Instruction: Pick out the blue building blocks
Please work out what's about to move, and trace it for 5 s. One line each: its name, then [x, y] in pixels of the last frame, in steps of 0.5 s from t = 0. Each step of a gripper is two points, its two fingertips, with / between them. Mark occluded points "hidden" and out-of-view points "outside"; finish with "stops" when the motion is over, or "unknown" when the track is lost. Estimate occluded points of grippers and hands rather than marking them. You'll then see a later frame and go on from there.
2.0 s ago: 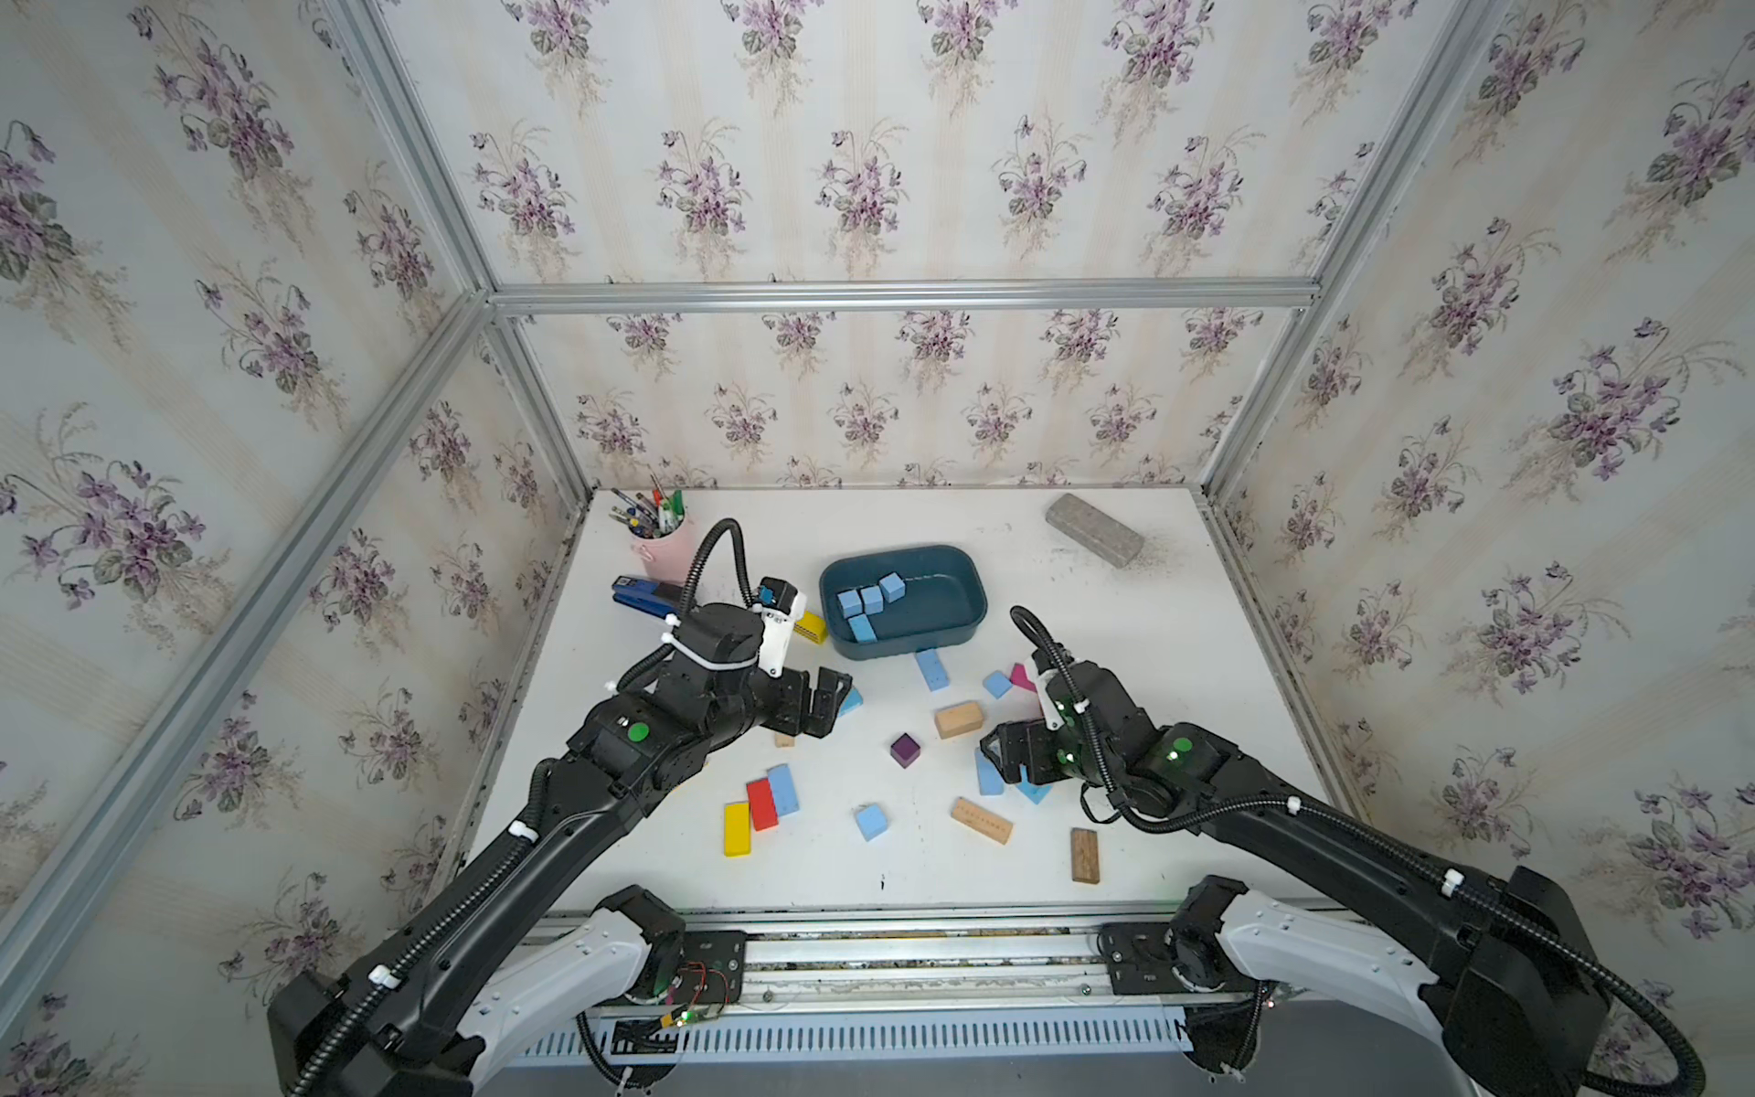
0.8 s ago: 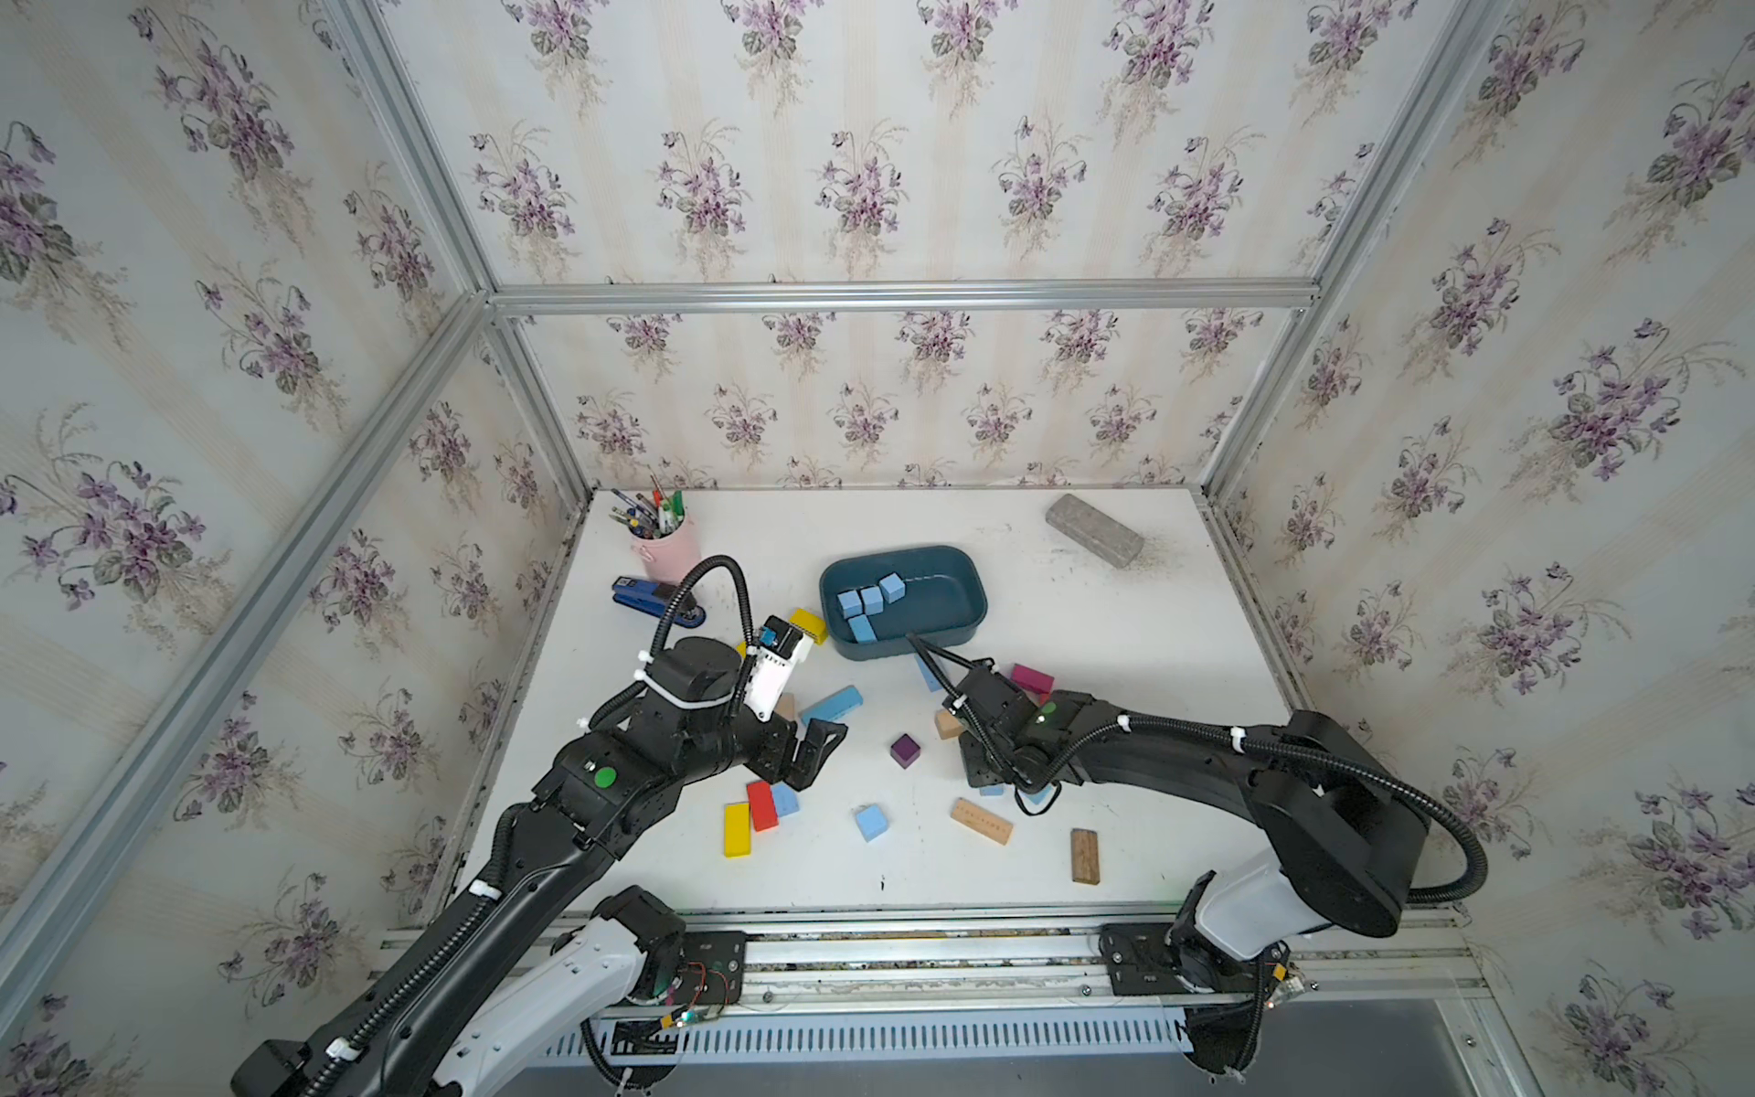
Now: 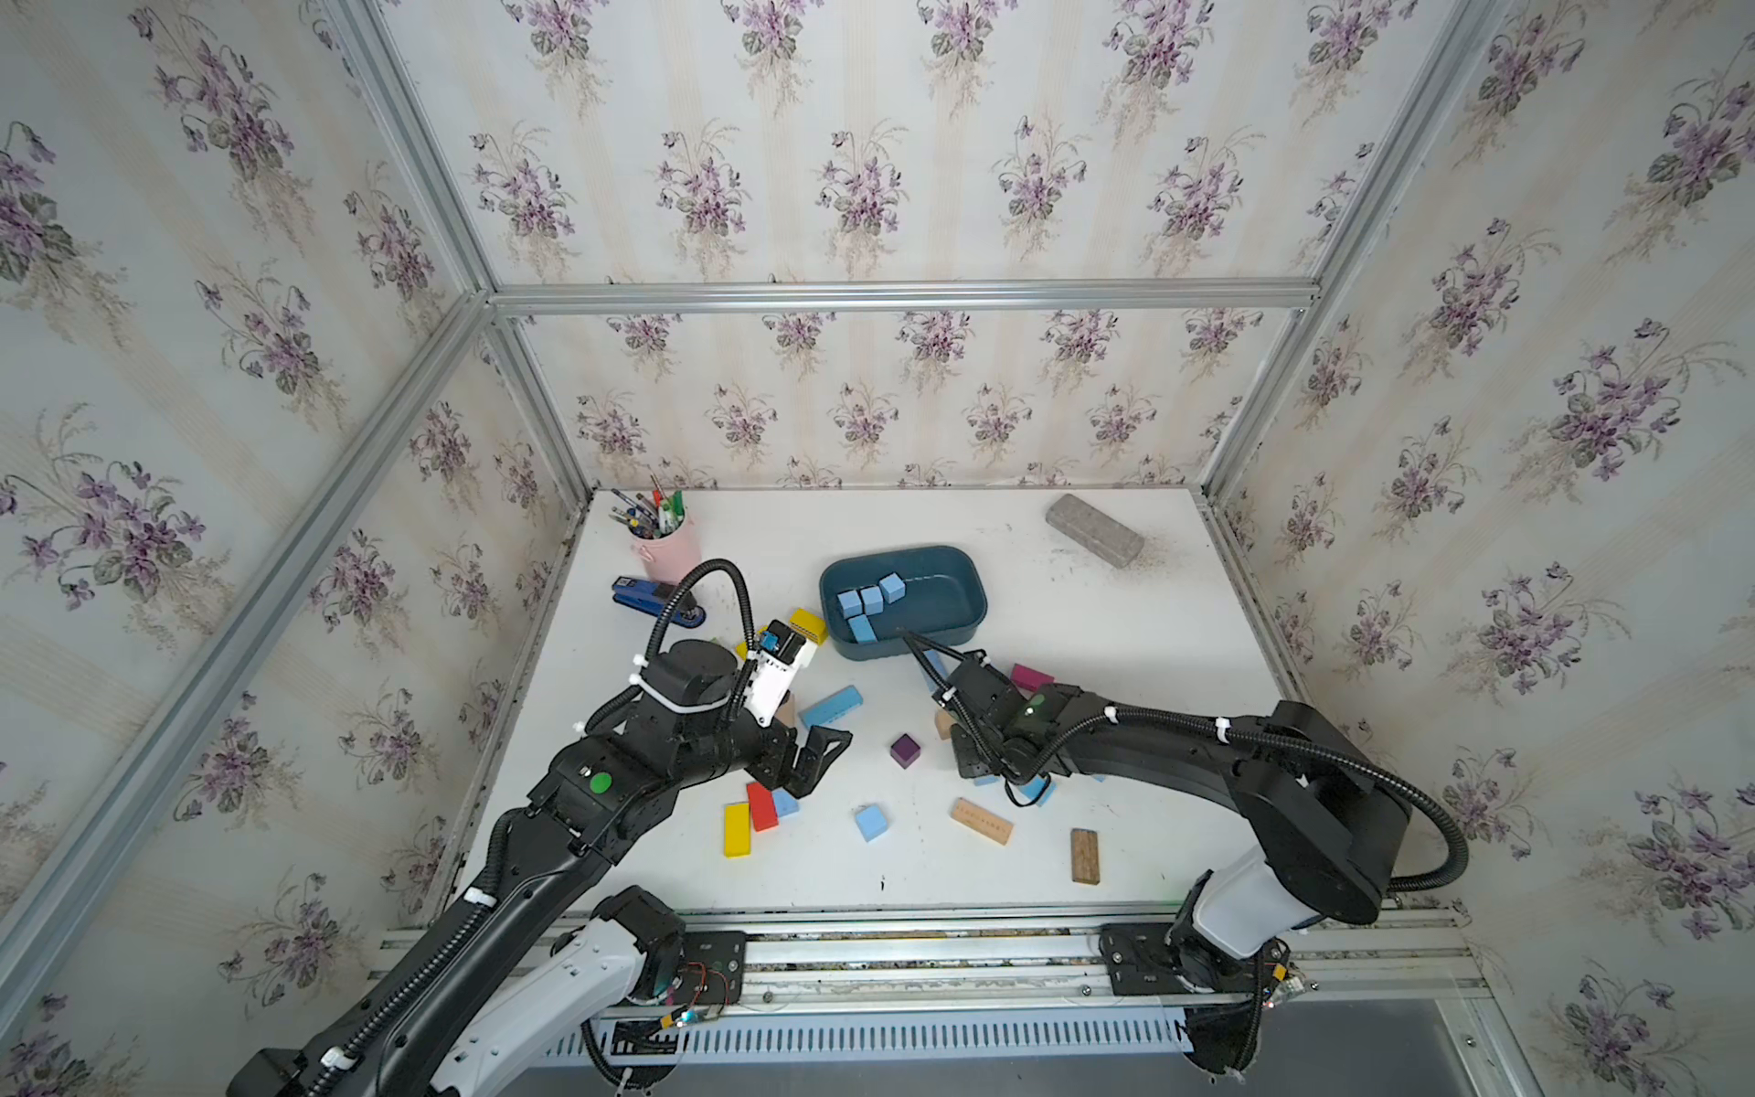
light blue rectangular block: [982, 765] hidden [941, 598] stops
left gripper: [850, 735]/[806, 795] [856, 740]/[803, 801] [856, 740]/[803, 804] [853, 735]/[805, 797] [850, 730]/[806, 790] [873, 751]/[829, 804] [893, 785]/[855, 830] [907, 807]/[872, 845] [901, 810]/[870, 846] [903, 794]/[877, 827] [921, 708]/[902, 738]
right gripper: [957, 746]/[971, 776] [930, 631]/[941, 658] [919, 576]/[932, 601] [916, 565]/[930, 594] [913, 554]/[927, 587] [936, 607]/[960, 649] [952, 708]/[996, 747] [954, 742]/[1009, 781] [949, 762]/[1009, 799] [949, 772]/[1010, 807] [949, 776]/[1012, 812]

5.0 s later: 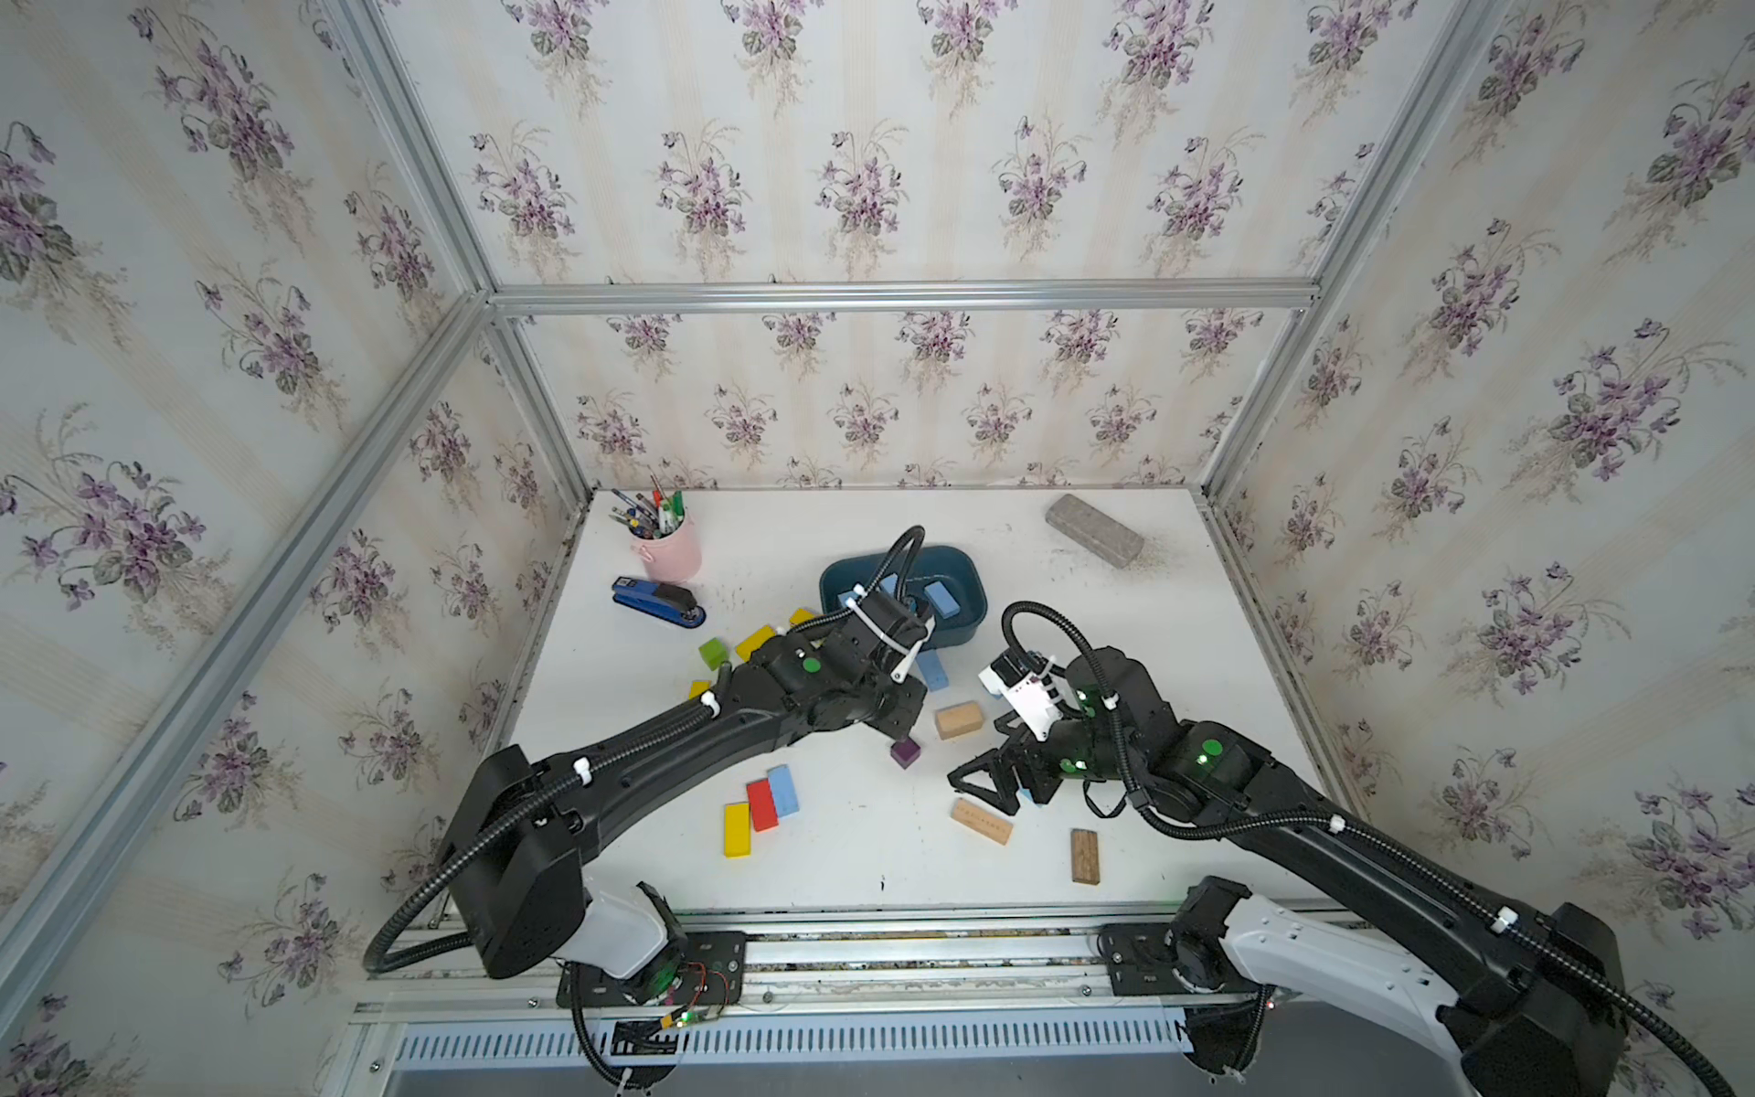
left gripper: [921, 708]/[902, 738] [957, 595]/[943, 625] [960, 584]/[949, 612] [957, 577]/[949, 607] [955, 551]/[949, 592] [911, 583]/[899, 637] [860, 680]/[831, 741] [870, 740]/[819, 793] [882, 771]/[813, 816] stops
right gripper: [949, 776]/[1012, 812] [952, 771]/[1015, 809] [954, 768]/[1015, 809] [954, 765]/[1015, 807] [954, 765]/[1015, 806] [954, 764]/[1013, 805] [960, 754]/[1010, 796] [988, 748]/[1014, 791] [1001, 767]/[1020, 810] stops

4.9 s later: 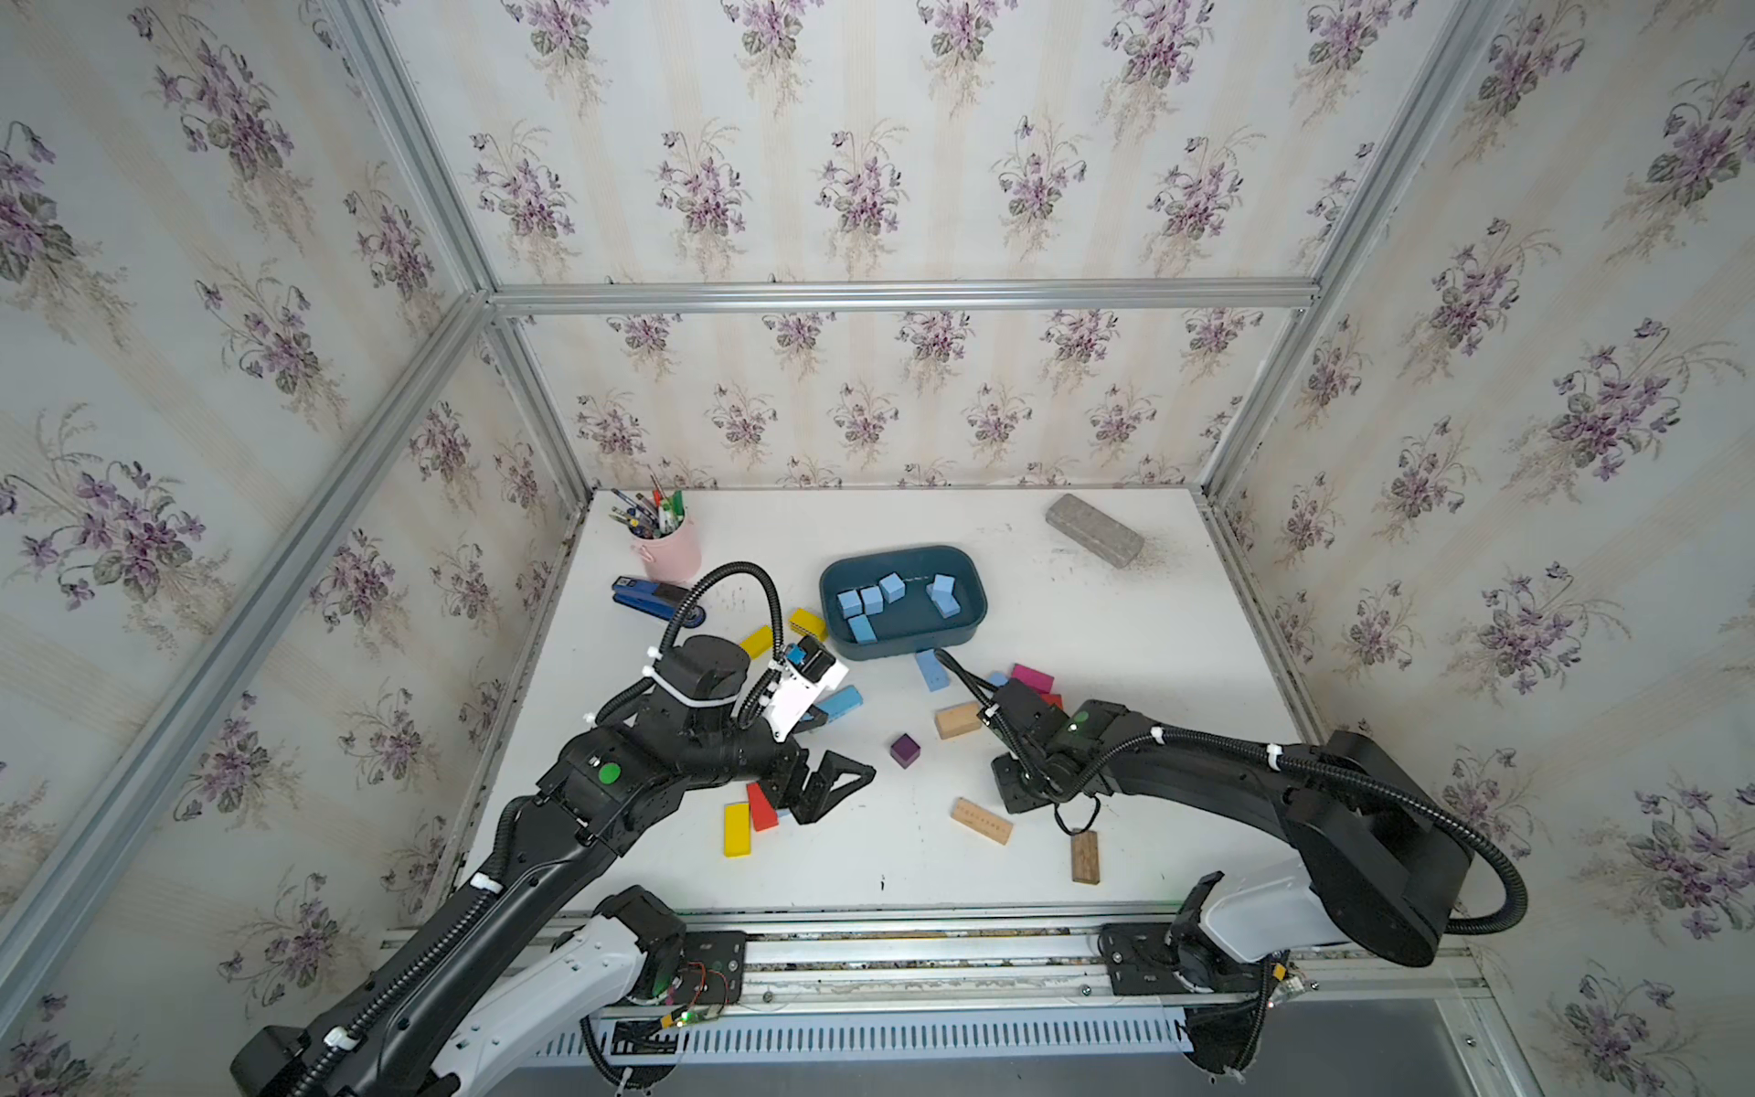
right gripper: [995, 776]/[1012, 812] [977, 725]/[990, 759] [933, 616]/[944, 646] [907, 584]/[921, 612] [902, 580]/[916, 610] [909, 575]/[923, 614] [939, 607]/[956, 652] [943, 657]/[961, 697] [920, 667]/[934, 705] [912, 672]/[925, 705] [906, 672]/[920, 704]

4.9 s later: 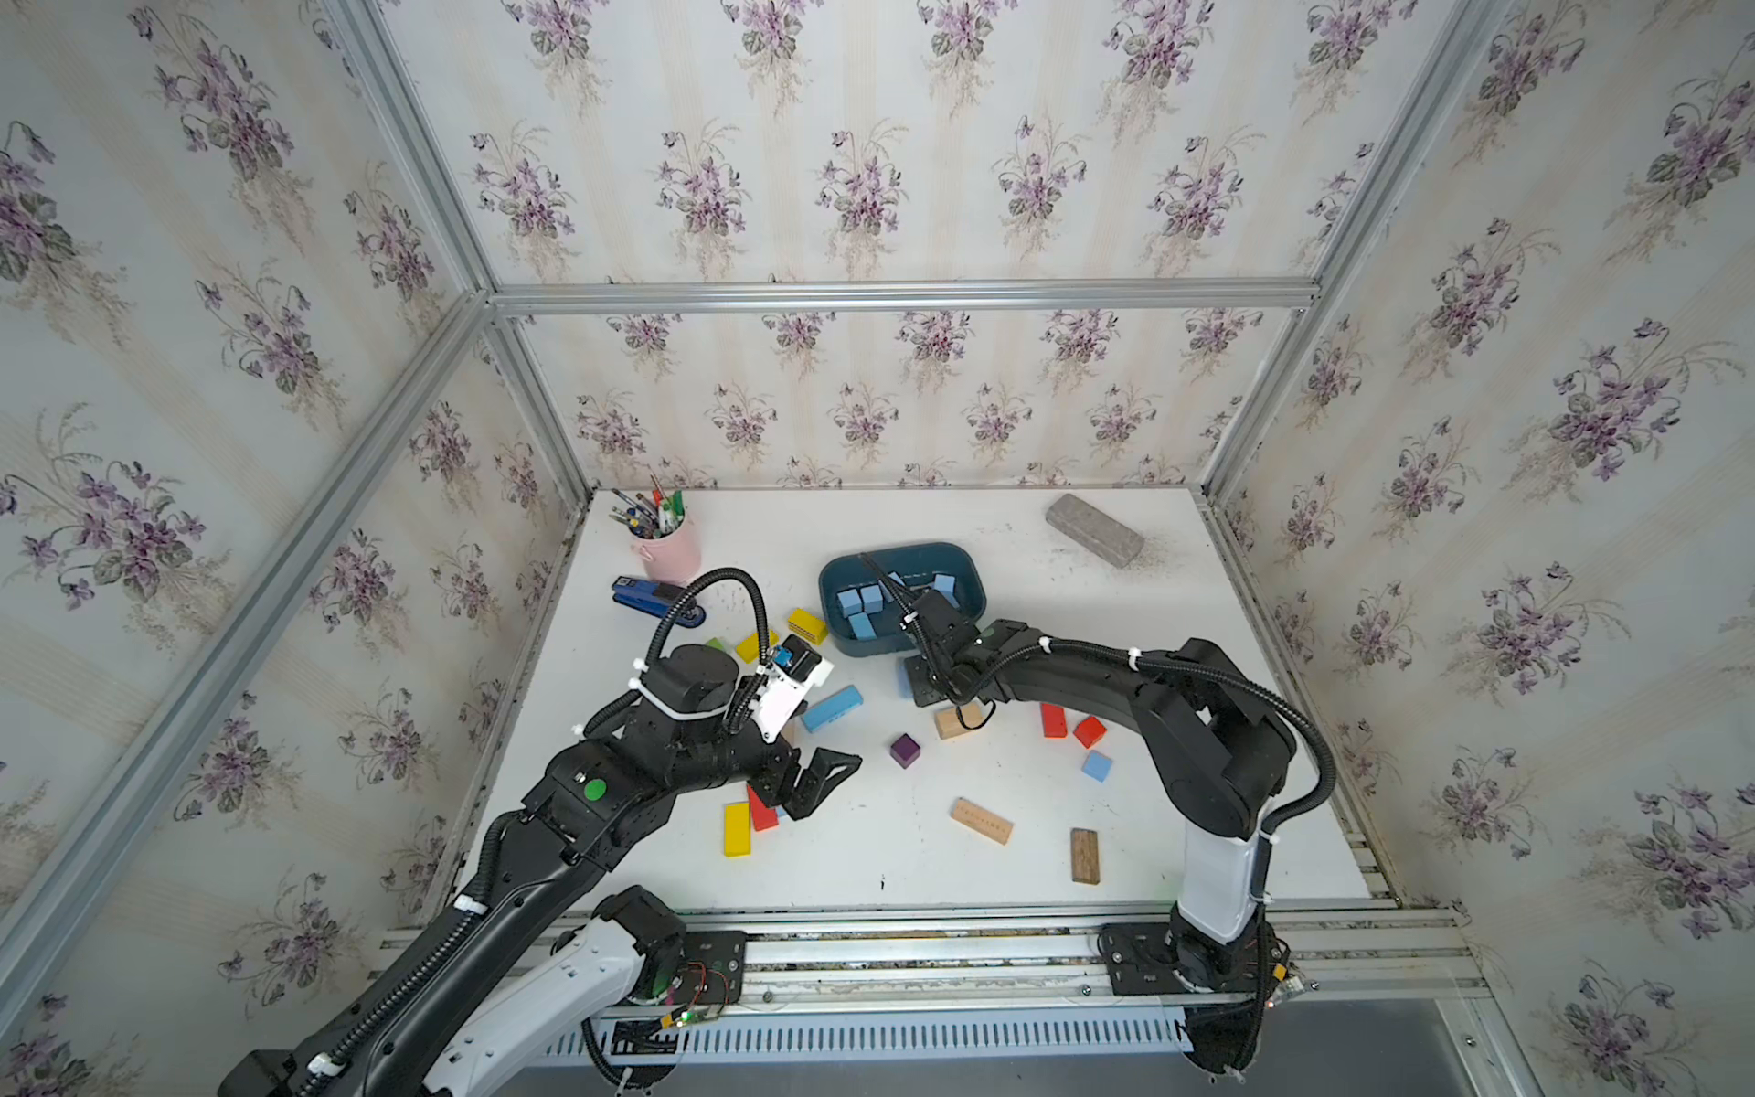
left gripper: [861, 760]/[798, 817] [856, 751]/[800, 810] [827, 740]/[812, 796] [827, 751]/[817, 793] [839, 767]/[806, 801] [842, 773]/[808, 799] [846, 765]/[815, 789] [847, 727]/[824, 754] [906, 627]/[888, 655] [939, 582]/[920, 609] [945, 584]/[924, 609]
right gripper: [908, 672]/[921, 705] [898, 670]/[914, 700] [910, 680]/[933, 719] [937, 700]/[966, 742] [961, 714]/[991, 759] [970, 720]/[998, 767] [975, 726]/[1003, 772] [985, 727]/[1012, 776] [994, 730]/[1024, 782] stops

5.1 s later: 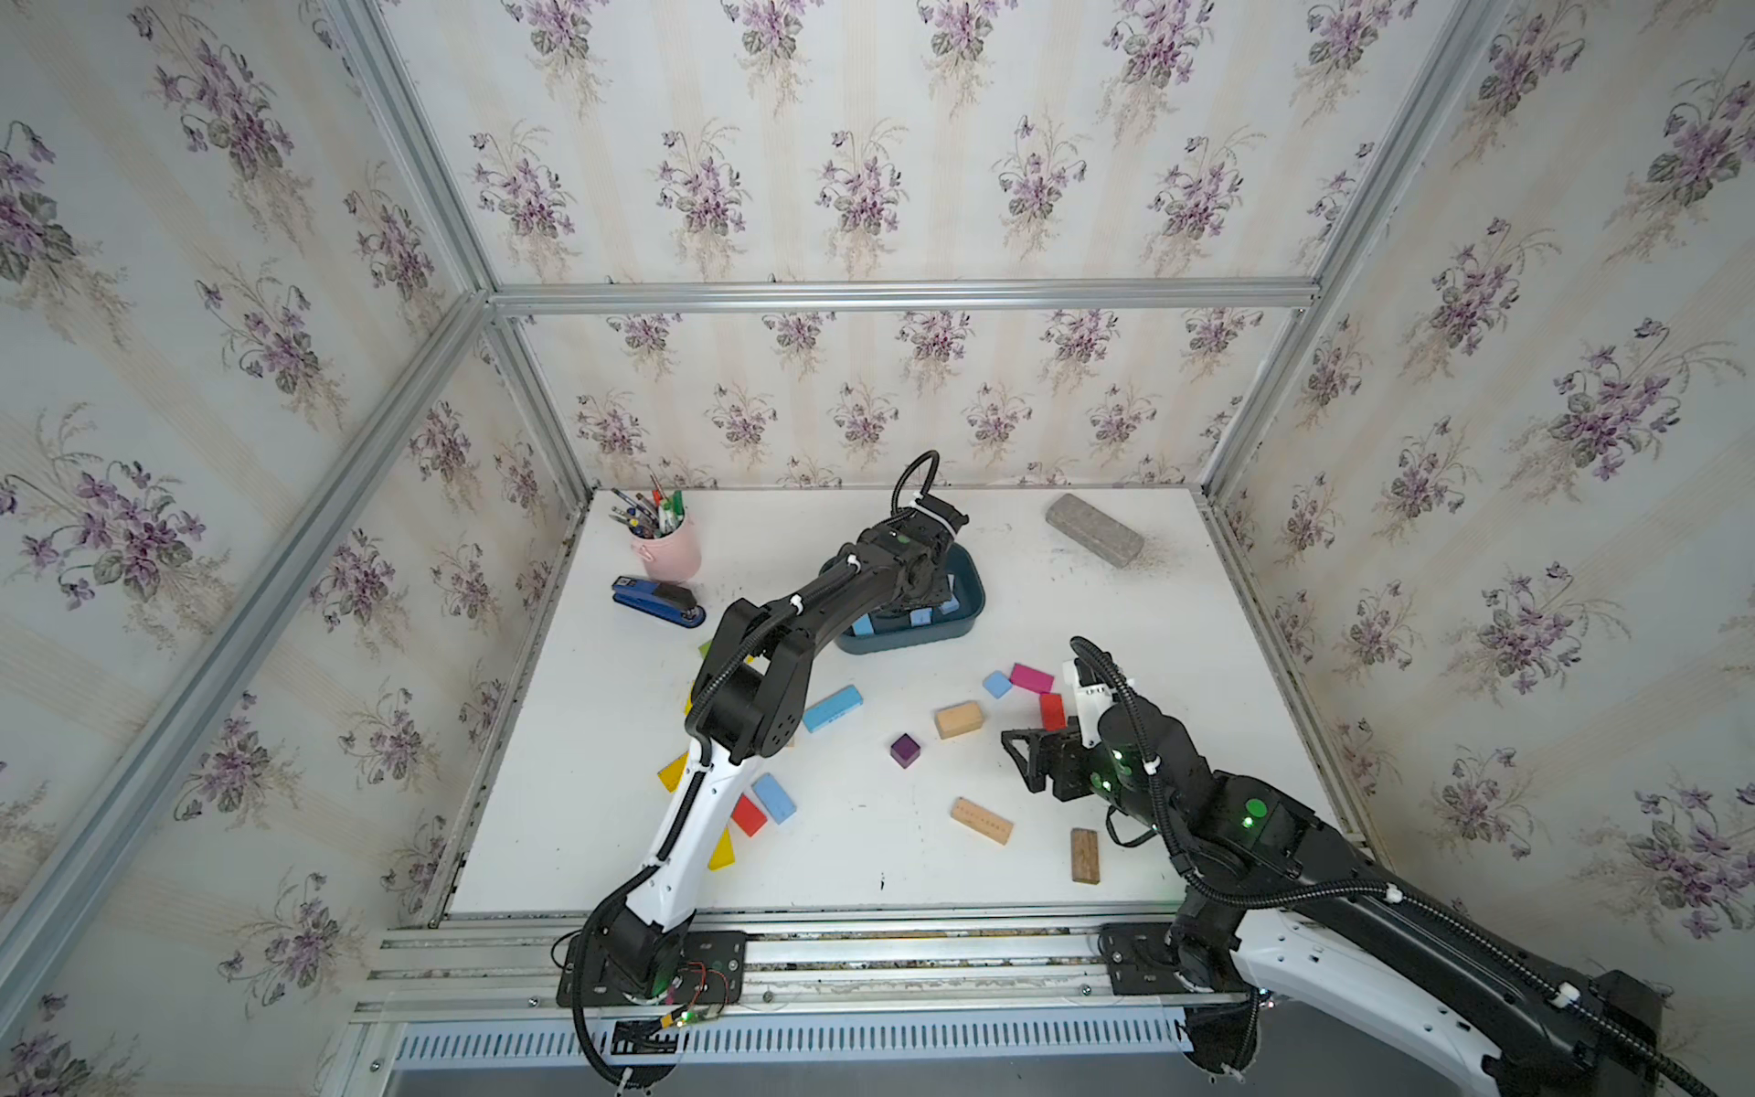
long bright blue block: [831, 708] [831, 708] [831, 708] [831, 708] hidden [831, 710] [829, 716] [830, 716] [861, 628] hidden hidden
left gripper: [946, 584]/[924, 609] [960, 540]/[952, 581] [853, 642]/[850, 691] [839, 688]/[834, 746] [877, 699]/[856, 743] [877, 699]/[853, 738] [872, 699]/[850, 736] [867, 697]/[848, 733] [869, 658]/[858, 699] [919, 590]/[908, 628] [919, 590]/[905, 625]

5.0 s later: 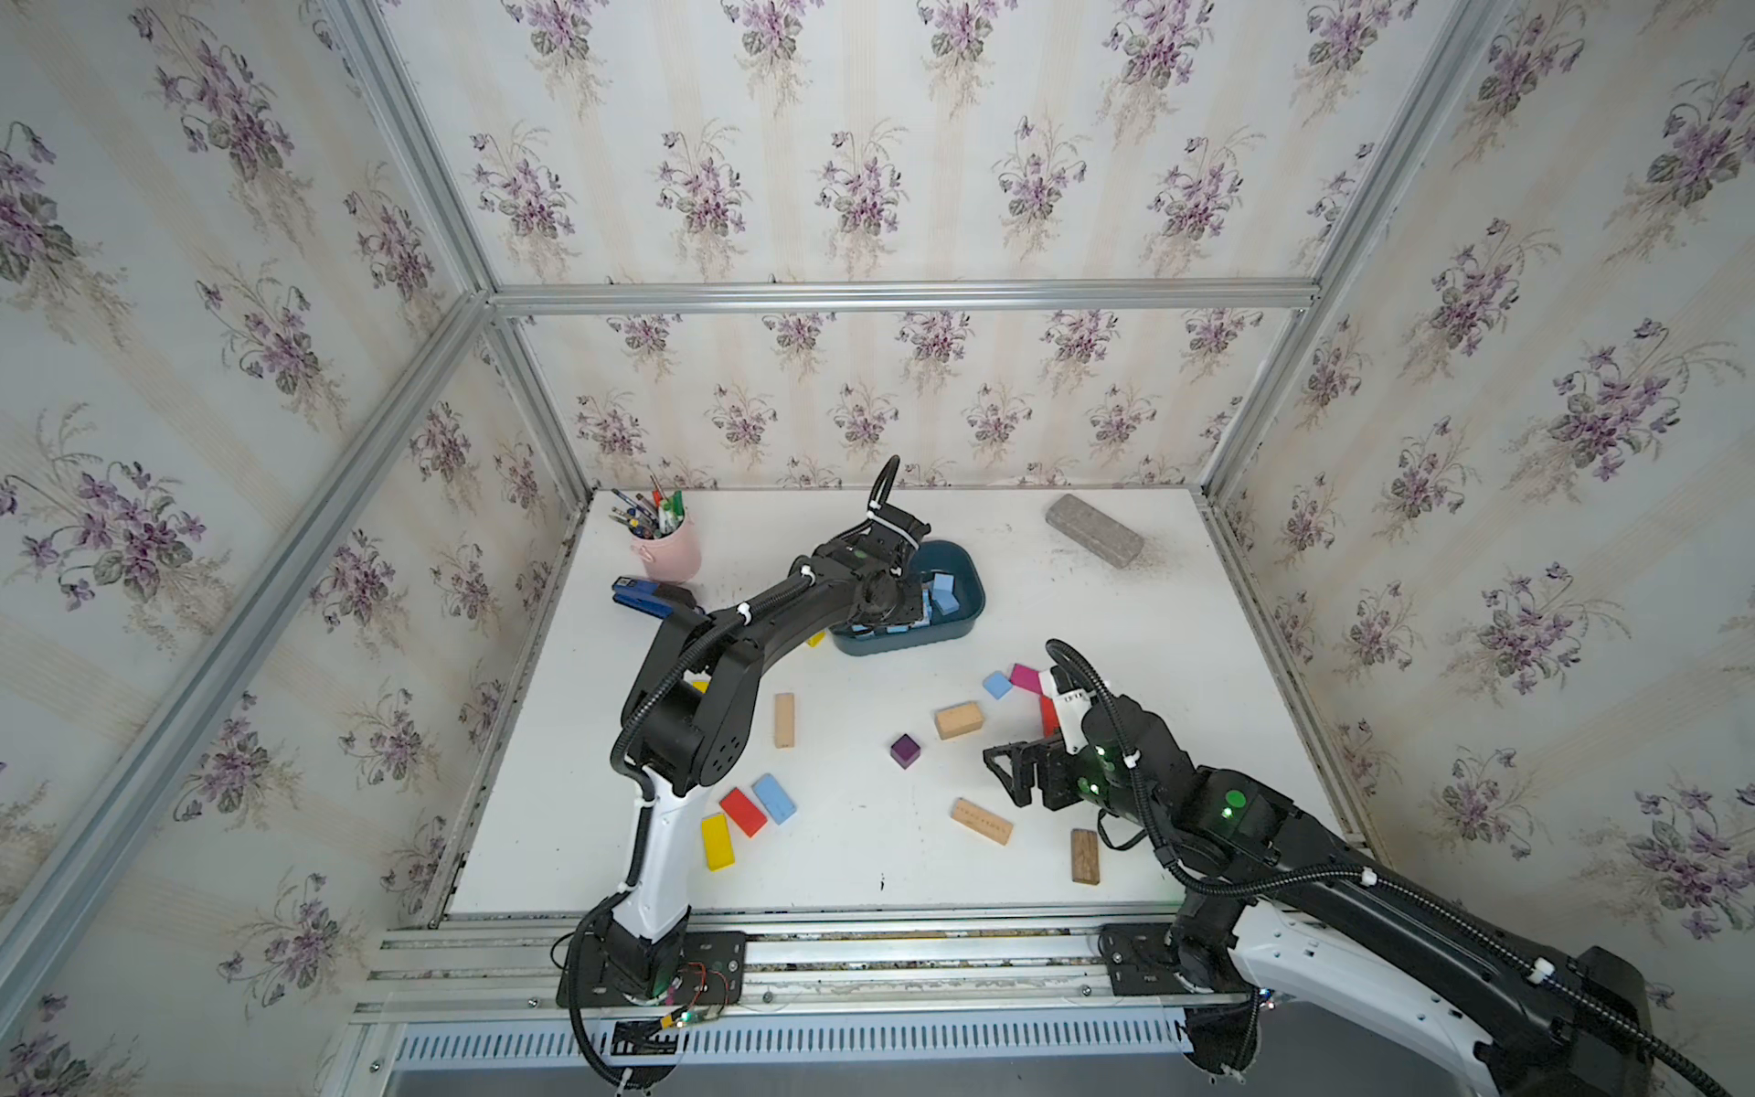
left gripper: [919, 590]/[905, 625] [915, 582]/[907, 627] [890, 625]/[880, 672] [859, 678]/[844, 731] [853, 706]/[831, 760] stops
right gripper: [984, 751]/[1020, 804] [983, 749]/[1020, 804] [983, 745]/[1018, 799] [1014, 733]/[1031, 782] [1066, 726]/[1064, 770] stops

